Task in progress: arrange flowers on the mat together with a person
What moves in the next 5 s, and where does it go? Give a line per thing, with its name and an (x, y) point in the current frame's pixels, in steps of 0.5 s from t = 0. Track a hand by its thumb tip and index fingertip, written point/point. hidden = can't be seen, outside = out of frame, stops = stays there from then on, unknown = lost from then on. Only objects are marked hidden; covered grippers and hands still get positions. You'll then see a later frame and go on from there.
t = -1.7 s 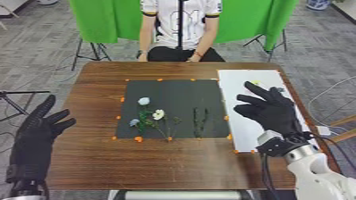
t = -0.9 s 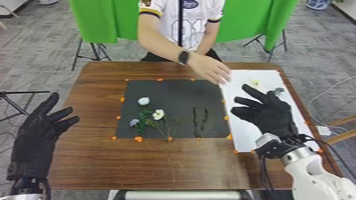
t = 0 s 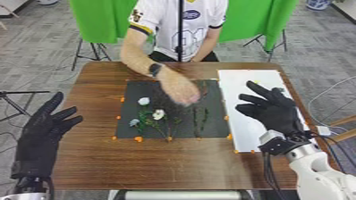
pink flower: (193, 98) (179, 109) (171, 115) stops
dark blue-gray flower: (278, 91) (278, 91) (278, 91) hidden (278, 91) (277, 92) (277, 93) (271, 93) (268, 90) (244, 83) (210, 93)
left black-gloved robot hand: (45, 114)/(61, 93) (46, 114)/(62, 94) (47, 114)/(62, 94) (47, 115)/(62, 94) (54, 113)/(69, 94) (57, 111)/(71, 91) (59, 109)/(73, 89) (59, 108)/(74, 88) (60, 110)/(74, 90) stops
right black-gloved robot hand: (274, 89)/(248, 83) (272, 91)/(246, 85) (273, 91)/(247, 86) (277, 91)/(261, 88) (285, 91)/(273, 90) (284, 92)/(274, 92) (281, 95)/(273, 93) (277, 95)/(270, 93) (273, 93)/(267, 90) (251, 85)/(245, 83) (218, 96)/(213, 94)
human hand on the left: (191, 99)/(198, 97) (169, 62)/(171, 65) (151, 53)/(149, 58) (148, 60)/(145, 63) stops

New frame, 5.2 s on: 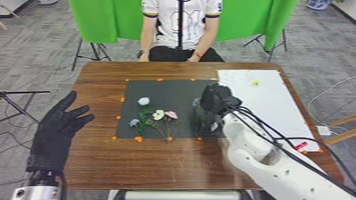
dark blue-gray flower: (198, 103) (196, 110) stops
yellow flower: (255, 83) (255, 83) (255, 83) (255, 83) (255, 83) hidden (255, 83) (234, 100) (213, 118) stops
left black-gloved robot hand: (60, 112)/(75, 92) (62, 112)/(77, 92) (62, 112)/(77, 92) (62, 113)/(77, 93) (61, 114)/(75, 94) (53, 118)/(67, 98) (47, 117)/(62, 96) (50, 117)/(65, 97) (53, 117)/(68, 97) stops
right black-gloved robot hand: (206, 106)/(201, 103) (204, 112)/(199, 110) (206, 112)/(200, 108) (210, 104)/(204, 102) (226, 82)/(212, 81) (255, 83)/(238, 82) (261, 89)/(241, 87) (261, 91)/(240, 87) (261, 92)/(239, 88) stops
human hand on the left: (148, 61)/(145, 63) (148, 61)/(145, 63) (148, 61)/(145, 63) (148, 61)/(145, 63) (148, 61)/(145, 63) (150, 60)/(146, 63) (181, 51)/(189, 52) (196, 84)/(204, 84) (211, 117)/(219, 116) (168, 63)/(167, 68) (147, 53)/(143, 57)

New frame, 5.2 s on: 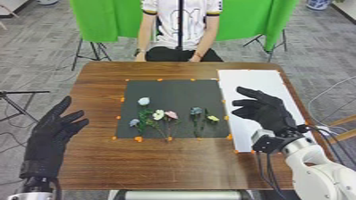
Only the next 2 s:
right black-gloved robot hand: (260, 93)/(237, 89) (257, 94)/(234, 91) (256, 96)/(233, 93) stops
human hand on the right: (189, 61)/(189, 64) (187, 61)/(188, 64) (187, 61)/(188, 64) (185, 60)/(186, 64) (182, 58)/(183, 63)

